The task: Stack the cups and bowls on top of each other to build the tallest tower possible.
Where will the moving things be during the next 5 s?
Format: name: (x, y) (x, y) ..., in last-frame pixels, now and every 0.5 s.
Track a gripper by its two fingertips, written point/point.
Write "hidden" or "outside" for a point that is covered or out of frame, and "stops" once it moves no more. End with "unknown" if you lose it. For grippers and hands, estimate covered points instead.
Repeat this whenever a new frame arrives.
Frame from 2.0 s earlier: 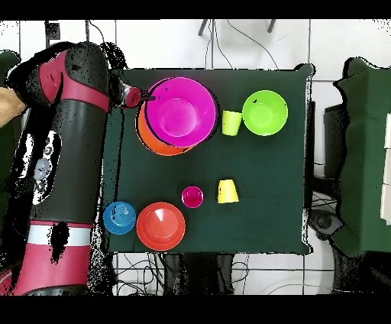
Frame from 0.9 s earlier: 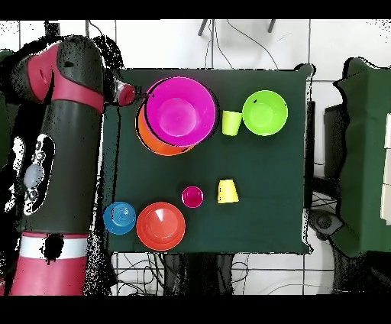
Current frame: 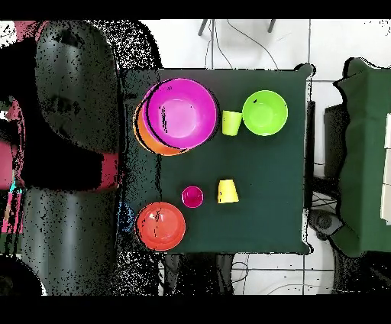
gripper: (118, 79)/(133, 92) (219, 92)/(236, 114) (266, 110)/(285, 131) (247, 108)/(266, 127) (257, 114)/(268, 124) (278, 119)/(278, 119) (272, 123)/(272, 123) (270, 115)/(270, 115) (266, 111)/(266, 111) (261, 108)/(261, 108) (259, 103)/(259, 103)

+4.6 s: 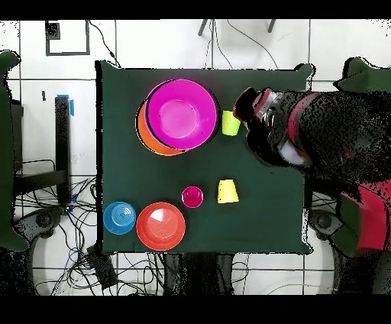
gripper: (260, 107)/(260, 107) (260, 102)/(260, 102) (261, 99)/(261, 99) (269, 95)/(269, 95) (266, 95)/(266, 95) (264, 93)/(264, 93) (256, 97)/(256, 97) (265, 108)/(265, 108) (324, 118)/(324, 118) (380, 115)/(380, 115) outside

